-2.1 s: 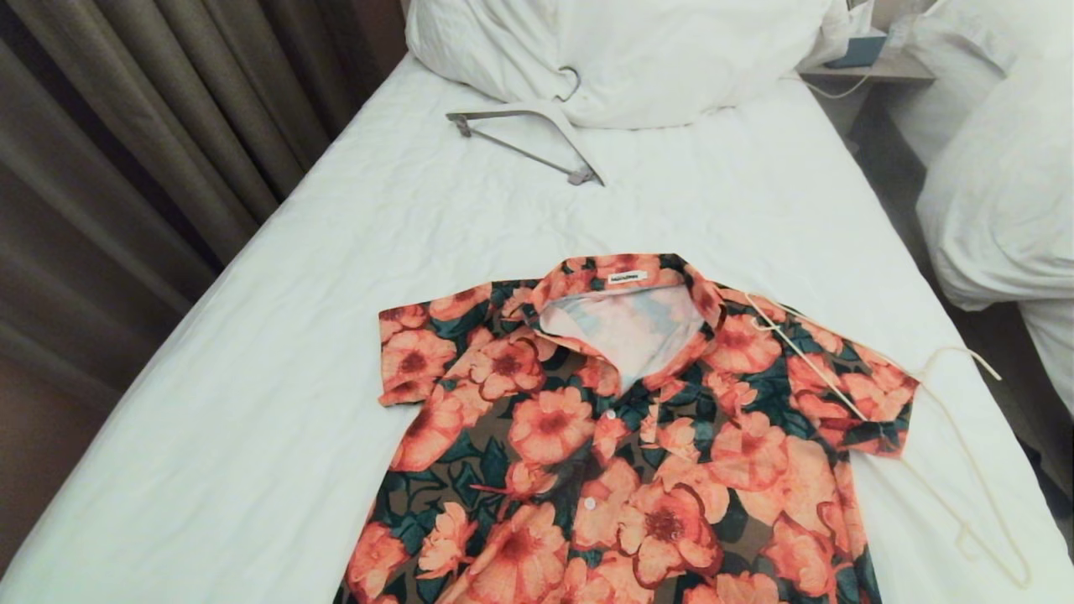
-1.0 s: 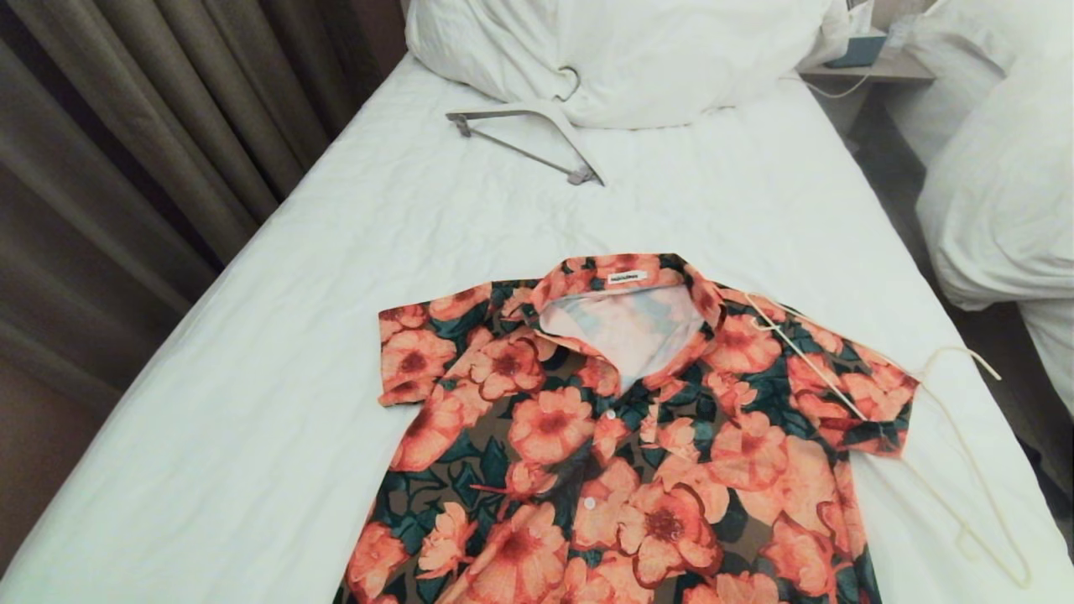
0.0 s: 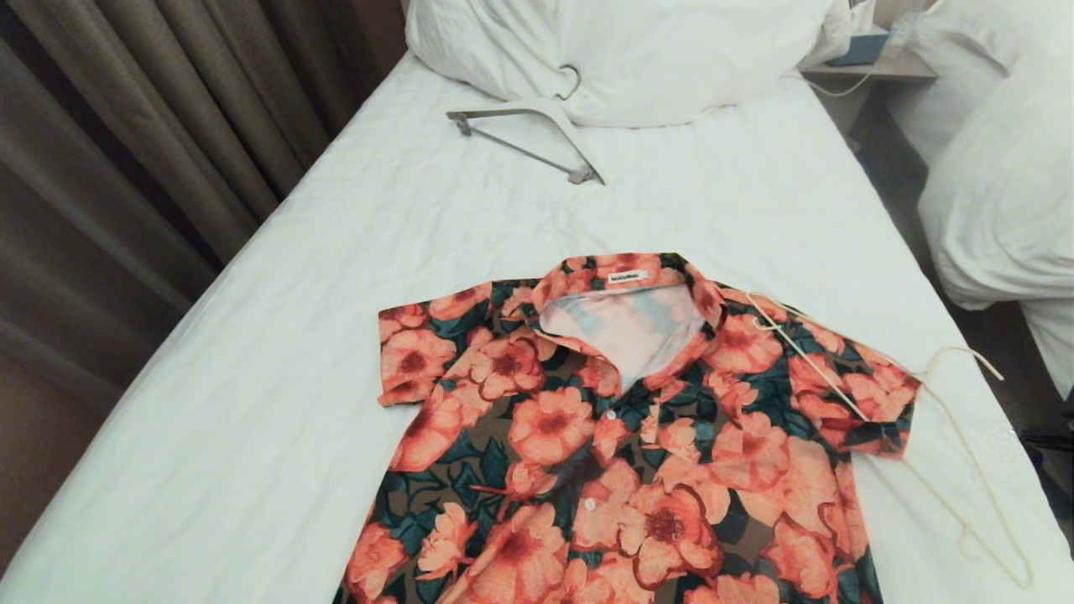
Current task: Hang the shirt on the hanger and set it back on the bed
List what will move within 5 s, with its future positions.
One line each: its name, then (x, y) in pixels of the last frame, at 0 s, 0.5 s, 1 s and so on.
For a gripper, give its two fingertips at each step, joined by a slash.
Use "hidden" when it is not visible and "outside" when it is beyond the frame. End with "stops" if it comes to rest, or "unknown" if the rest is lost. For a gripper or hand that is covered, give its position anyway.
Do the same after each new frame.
cream wire hanger: (910, 423) (910, 423) (910, 423) (909, 423) (908, 422) (907, 421) (909, 420) (925, 414) (943, 390) (913, 347) (844, 319)
robot's right gripper: (1025, 438)/(1026, 439) (1008, 450)/(1024, 464) (975, 435)/(1009, 471) (959, 405)/(974, 444) (934, 421)/(935, 452) (897, 427)/(897, 457) (895, 433)/(892, 452) (917, 434)/(917, 435) (940, 409)/(939, 410) (913, 377)/(913, 376) (853, 376)/(852, 374)

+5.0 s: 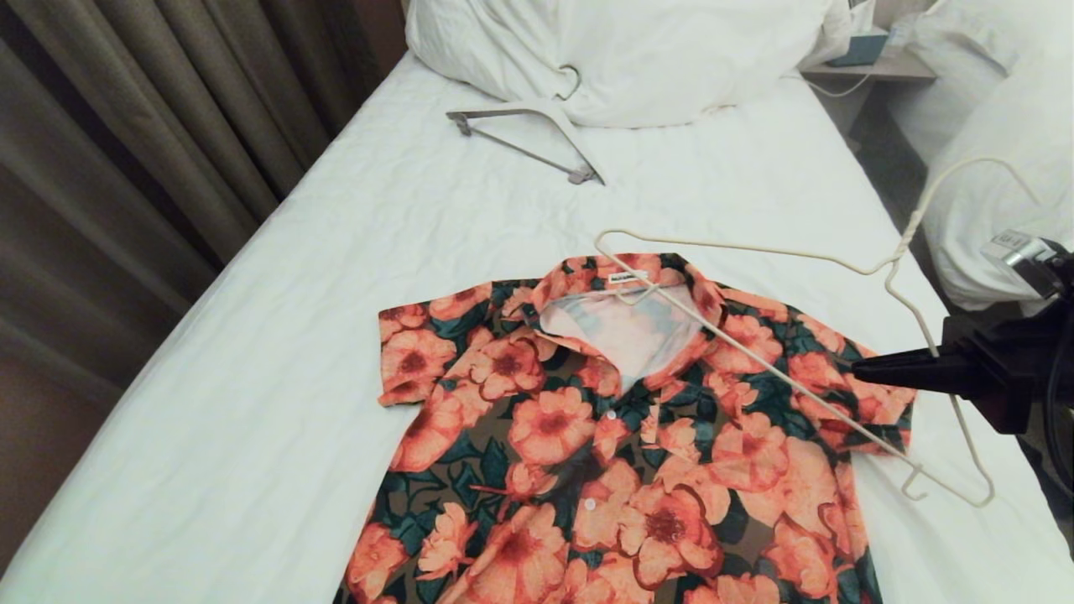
cream wire hanger: (844, 319) (805, 298) (822, 274) (843, 250) (852, 237) (852, 234) (844, 237) (837, 241) (834, 245) (822, 256) (771, 273)
robot's left gripper: outside outside outside (245, 571)/(246, 572) (423, 408)/(424, 408) (515, 347)/(516, 346) (509, 328)/(540, 320) (512, 326)/(557, 316) (531, 318)/(554, 314) (536, 308)/(538, 308) (507, 278)/(509, 278)
robot's right gripper: (853, 376)/(852, 374) (825, 363)/(824, 359) (836, 351)/(835, 348) (871, 317)/(870, 313) (875, 285)/(875, 282) (863, 287)/(863, 285) (851, 289)/(851, 286) (846, 291)/(846, 289) (843, 295)/(843, 293) (834, 302)/(833, 300) (782, 317)/(782, 315)

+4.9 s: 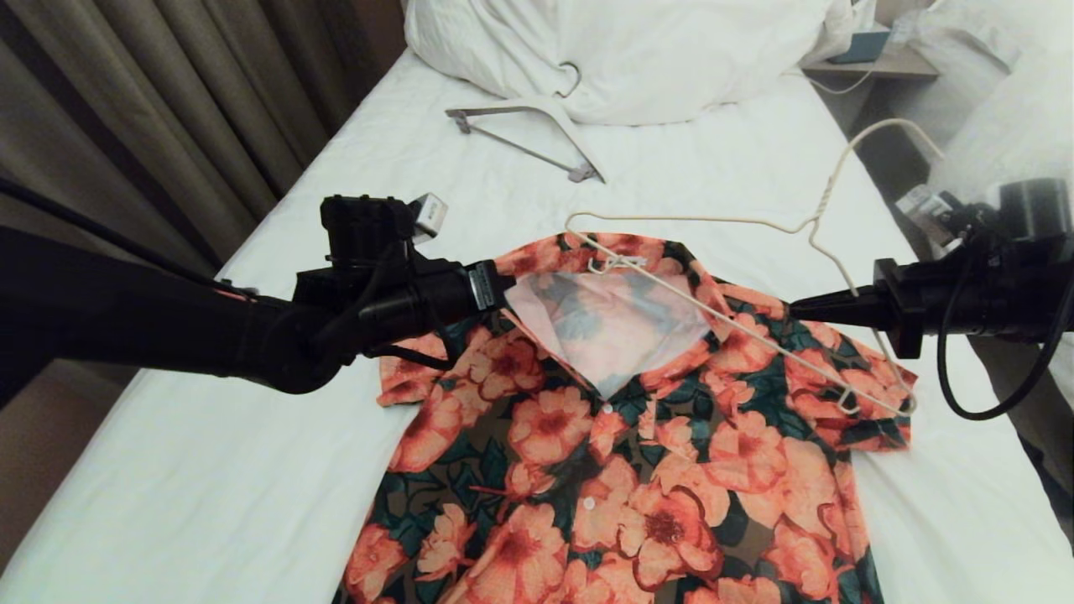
floral shirt: (624, 438) (612, 433) (605, 423) (610, 418) (620, 423) (615, 419) (609, 417) (604, 414) (595, 411) (568, 414) (520, 423)
cream wire hanger: (777, 270) (736, 291) (723, 296) (718, 293) (714, 284) (702, 274) (686, 275) (669, 277) (633, 282) (575, 289) (490, 299)
robot's left gripper: (511, 284)/(513, 284) (486, 242)/(488, 241) (504, 206)/(507, 206) (609, 180)/(613, 179) (711, 243)/(715, 243) (770, 311)/(774, 312) (797, 362)/(807, 364) (715, 365)/(810, 393) (544, 442)/(609, 486) (334, 369)/(336, 370) (214, 248)/(215, 249)
robot's right gripper: (790, 313)/(790, 311) (754, 334)/(754, 332) (739, 345)/(739, 343) (736, 338)/(736, 336) (740, 326)/(740, 324) (711, 320)/(710, 318) (686, 327)/(686, 325) (689, 329)/(689, 326) (666, 342)/(666, 338) (601, 340)/(601, 337) (545, 375)/(545, 371)

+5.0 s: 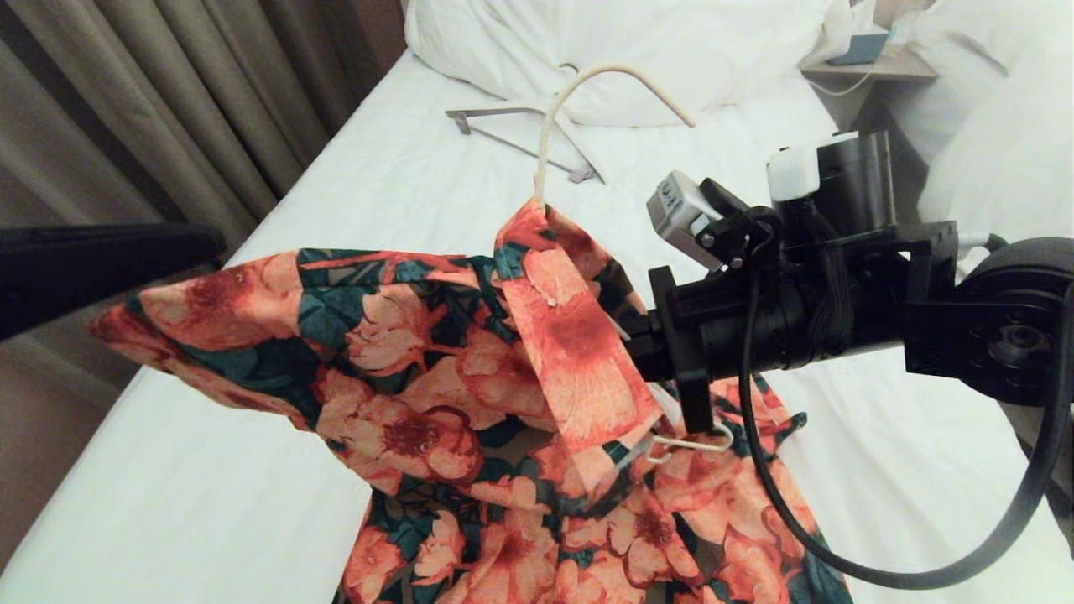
floral shirt: (520, 423) (517, 430) (517, 431) (514, 433) (514, 432) (517, 431) (498, 437) (466, 441) (456, 441) (443, 437) (437, 429)
cream wire hanger: (490, 299) (480, 307) (480, 307) (476, 308) (476, 308) (483, 304) (481, 315) (474, 317) (468, 313) (452, 299) (452, 283)
robot's left gripper: (214, 248)/(215, 249) (281, 248)/(326, 289) (398, 269)/(482, 364) (462, 241)/(564, 355) (485, 254)/(588, 370) (495, 240)/(602, 341) (517, 265)/(569, 314) (533, 281)/(536, 285) (520, 272)/(523, 275) (500, 256)/(504, 260) (510, 242)/(514, 244)
robot's right gripper: (545, 375)/(545, 371) (535, 385)/(535, 380) (535, 386)/(536, 381) (531, 389)/(531, 384) (532, 389)/(532, 384) (534, 383)/(534, 378) (538, 370)/(539, 365) (539, 362)/(540, 357) (542, 374)/(544, 352) (567, 371)/(595, 304) (697, 178)/(740, 178)

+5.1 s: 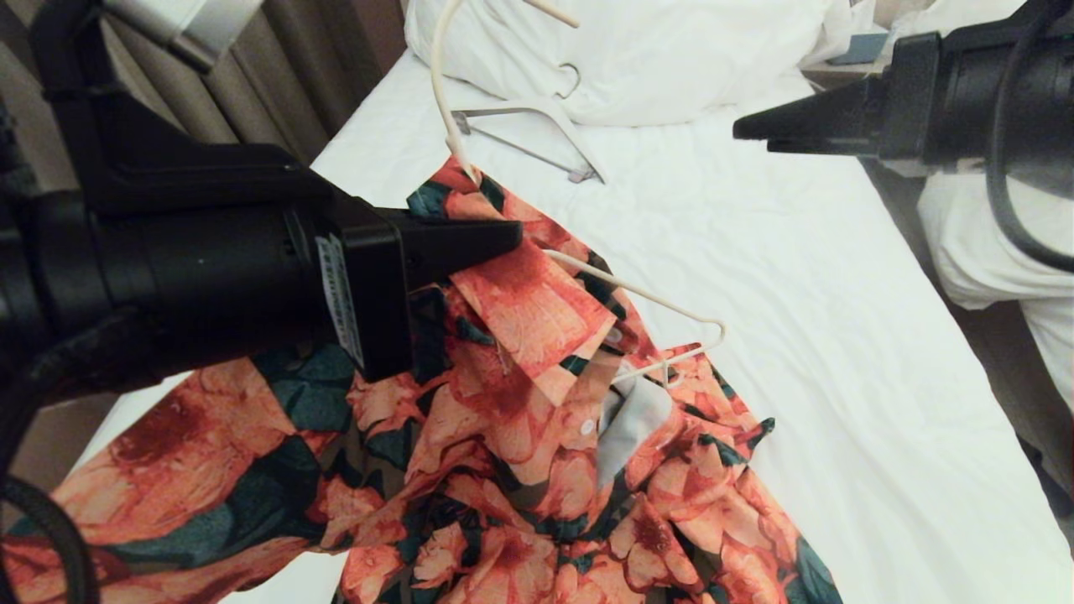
floral shirt: (436, 426) (430, 420) (426, 415) (423, 410) (422, 409) (419, 408) (416, 405) (413, 403) (419, 405) (434, 412) (450, 419)
cream wire hanger: (453, 279) (447, 266) (433, 254) (423, 245) (422, 240) (418, 237) (414, 231) (409, 226) (420, 232) (446, 244) (472, 257)
robot's left gripper: (510, 235)/(514, 237) (504, 225)/(508, 227) (490, 217)/(494, 218) (481, 207)/(485, 208) (481, 196)/(485, 196) (479, 196)/(483, 197) (476, 194)/(480, 194) (467, 184)/(471, 184) (468, 185)/(472, 186) (492, 199)/(496, 200) (515, 220)/(519, 220)
robot's right gripper: (731, 137)/(765, 148) (776, 272)/(778, 272) (800, 359)/(801, 358) (715, 407)/(755, 394) (659, 386)/(705, 360) (655, 375)/(707, 347) (621, 376)/(676, 347) (603, 370)/(634, 355) (640, 337)/(641, 336) (682, 293)/(683, 293) (704, 287)/(705, 287)

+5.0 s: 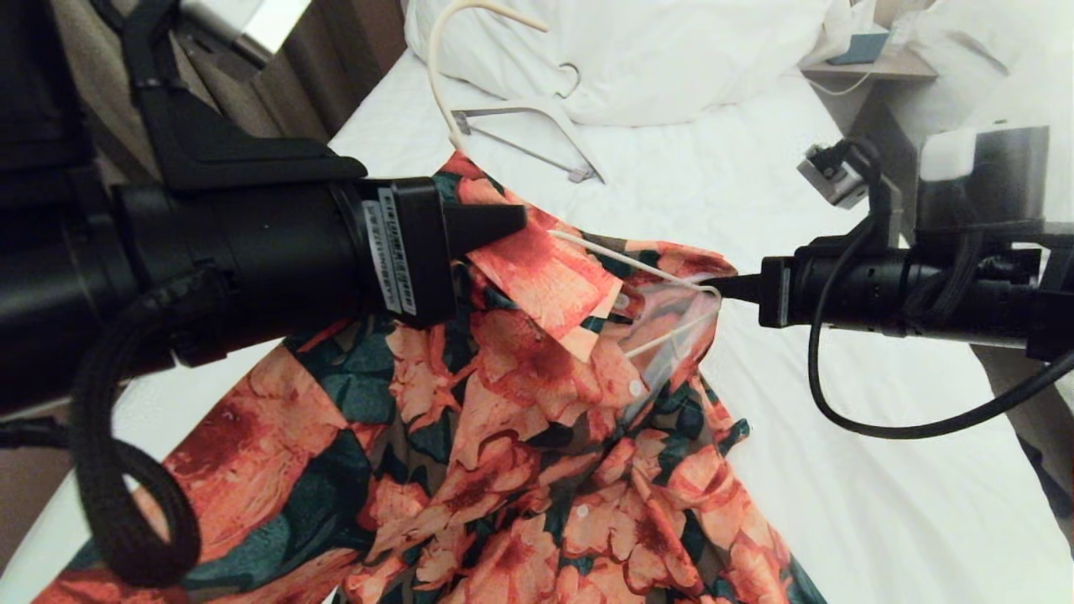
floral shirt: (450, 419) (455, 417) (436, 405) (436, 404) (460, 408) (517, 390) (560, 371) (586, 352) (597, 338) (591, 333) (591, 332)
cream wire hanger: (472, 257) (463, 253) (421, 232) (419, 233) (440, 250) (476, 206) (505, 169) (526, 141) (537, 123) stops
robot's left gripper: (515, 220)/(519, 220) (511, 218)/(515, 219) (474, 186)/(478, 186) (474, 191)/(478, 192) (489, 210)/(493, 210) (517, 150)/(522, 150) (546, 137)/(550, 137) (561, 114)/(566, 113) (561, 74)/(565, 73) stops
robot's right gripper: (704, 287)/(705, 287) (720, 253)/(721, 253) (720, 255)/(721, 255) (728, 251)/(729, 251) (739, 225)/(740, 225) (712, 201)/(713, 201) (684, 142)/(685, 143) (657, 115)/(658, 115) (655, 120)/(657, 120) (637, 119)/(681, 117) outside/(748, 37)

